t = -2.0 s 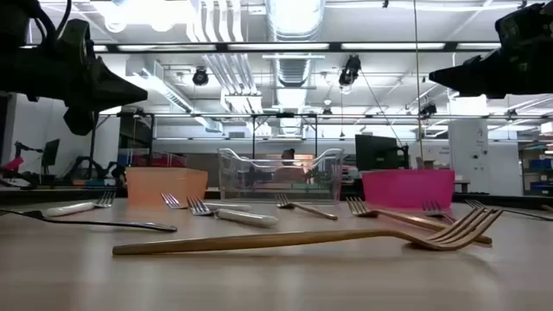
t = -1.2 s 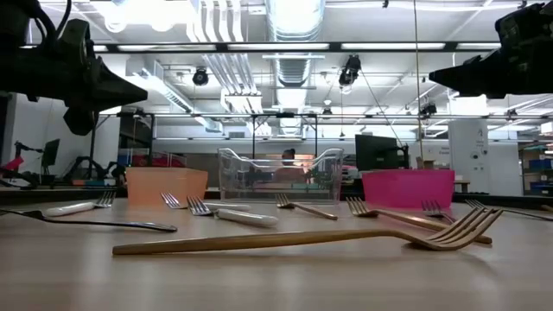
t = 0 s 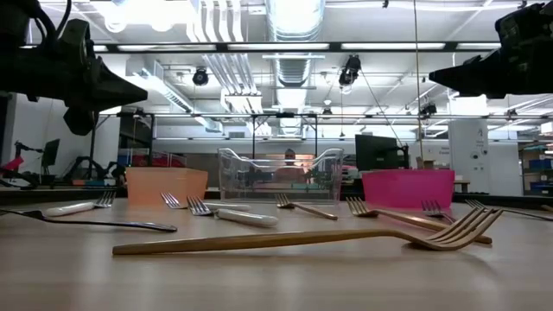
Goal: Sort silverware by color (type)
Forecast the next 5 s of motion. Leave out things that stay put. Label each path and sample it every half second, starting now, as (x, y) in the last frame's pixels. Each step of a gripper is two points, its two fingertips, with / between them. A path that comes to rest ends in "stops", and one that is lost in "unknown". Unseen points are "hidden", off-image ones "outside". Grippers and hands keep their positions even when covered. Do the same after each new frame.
robot's left gripper: (147, 98)/(147, 98) (147, 98)/(147, 98) (147, 97)/(147, 97) (148, 67)/(148, 67) (145, 79)/(145, 79) (159, 48)/(159, 48) (188, 66)/(188, 66) (134, 98)/(134, 98) (111, 132)/(111, 132) (83, 142)/(91, 141) (62, 148)/(86, 148)
robot's right gripper: (431, 93)/(427, 93) (432, 93)/(427, 93) (432, 93)/(427, 93) (433, 80)/(429, 90) (433, 32)/(428, 41) (402, 53)/(403, 58) (387, 46)/(389, 48) (387, 51)/(388, 53) stops

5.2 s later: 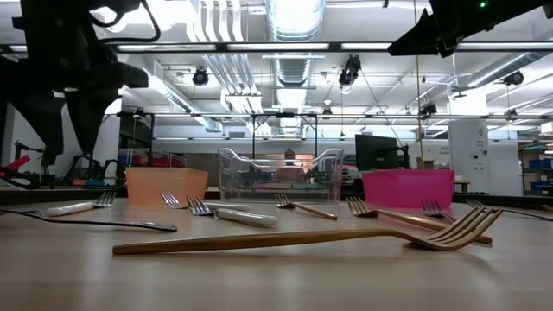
white-handled fork: (79, 206) (79, 206) (79, 206) (79, 206) (79, 206) (83, 206) (85, 201) (82, 169) (154, 114) (207, 86) (234, 85)
robot's left gripper: (58, 154)/(84, 154) (65, 186)/(92, 186) (59, 203)/(95, 205) (68, 207)/(100, 209) (69, 212)/(99, 213) (79, 213)/(90, 213) (82, 206)/(85, 206) (84, 167)/(87, 168) (163, 110)/(165, 109) (203, 84)/(204, 84) (246, 75)/(247, 74)

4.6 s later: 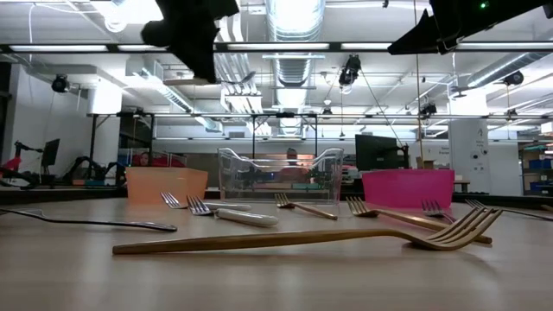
white-handled fork: (216, 81) (238, 86) (260, 91) (273, 101) (276, 123) (277, 146) (278, 165) (278, 176) (277, 181) stops
robot's left gripper: (211, 81)/(213, 81) (254, 72)/(255, 72) (268, 84)/(269, 84) (271, 100)/(271, 101) (280, 124)/(281, 124) (279, 145)/(279, 145) (279, 166)/(279, 166) (279, 175)/(279, 175) (277, 179)/(278, 179) stops
robot's right gripper: (387, 52)/(389, 53) (387, 52)/(389, 54) (387, 51)/(388, 52) (380, 22)/(382, 25) (380, 20)/(382, 21) (380, 25)/(382, 26) (380, 25)/(383, 26) (381, 25)/(383, 26) stops

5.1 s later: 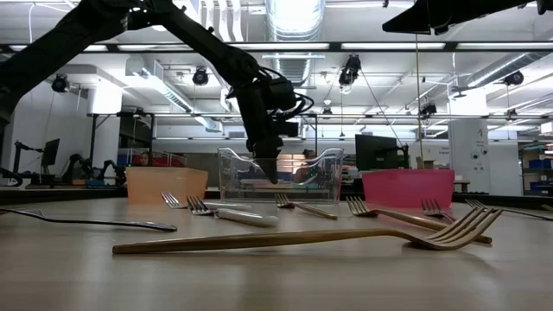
white-handled fork: (276, 182) (276, 184) (276, 185) (276, 185) (278, 183) (279, 184) (279, 186) (280, 188) (280, 189) (279, 192) (276, 196)

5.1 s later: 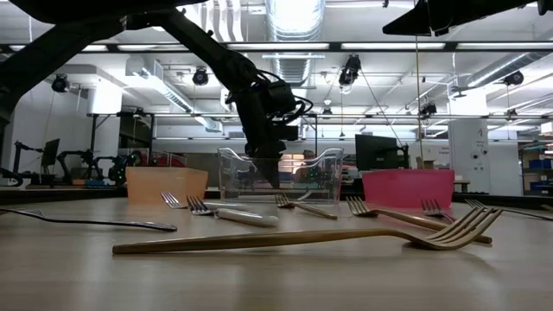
robot's left gripper: (274, 185)/(275, 187) (273, 174)/(275, 175) (273, 147)/(276, 148) (264, 129)/(267, 128) (249, 108)/(252, 107) (246, 92)/(250, 91) (247, 80)/(251, 81) (238, 82)/(243, 85) (239, 81)/(244, 82) (219, 66)/(225, 64) (210, 57)/(215, 52)
robot's right gripper: (381, 32)/(383, 33) (381, 32)/(383, 33) (381, 32)/(383, 33) (381, 32)/(383, 33) (370, 23)/(372, 26) (339, 16)/(344, 18) (347, 53)/(352, 54) (400, 79)/(406, 86) (434, 86)/(445, 92) (466, 127)/(475, 130) (442, 166)/(453, 167)

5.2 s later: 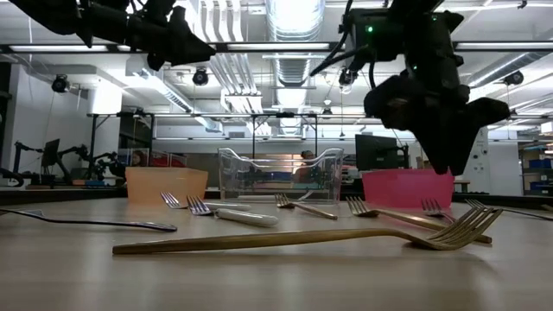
silver fork: (450, 218) (450, 218) (450, 218) (450, 218) (450, 218) (461, 219) (472, 219) (438, 194) (400, 166) (363, 138) (347, 111)
robot's right gripper: (444, 175)/(458, 176) (435, 178)/(456, 180) (432, 186)/(454, 187) (439, 205)/(462, 206) (434, 211)/(455, 212) (443, 224)/(452, 224) (443, 224)/(446, 225) (434, 210)/(435, 210) (399, 183)/(399, 183) (345, 137)/(345, 137) (334, 110)/(334, 111)

